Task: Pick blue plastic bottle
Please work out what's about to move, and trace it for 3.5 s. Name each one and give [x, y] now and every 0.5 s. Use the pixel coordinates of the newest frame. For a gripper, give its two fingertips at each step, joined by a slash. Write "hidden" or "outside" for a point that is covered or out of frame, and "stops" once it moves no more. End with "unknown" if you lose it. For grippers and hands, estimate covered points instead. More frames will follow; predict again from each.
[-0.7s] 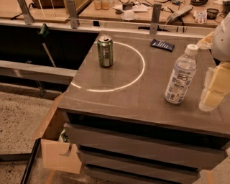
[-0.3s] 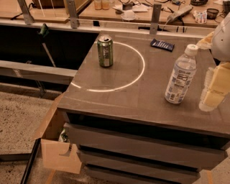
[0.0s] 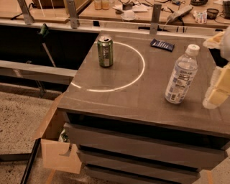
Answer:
clear plastic bottle with blue label: [181, 75] [181, 75] [181, 75] [181, 75] [181, 75] [180, 76] [180, 64] [180, 53]
robot gripper: [208, 105]/[204, 44] [215, 96]/[220, 46] [212, 95]/[214, 51] [201, 95]/[198, 56] [188, 90]/[186, 56] [177, 79]/[175, 58] [176, 65]/[174, 47] [177, 53]/[175, 36]

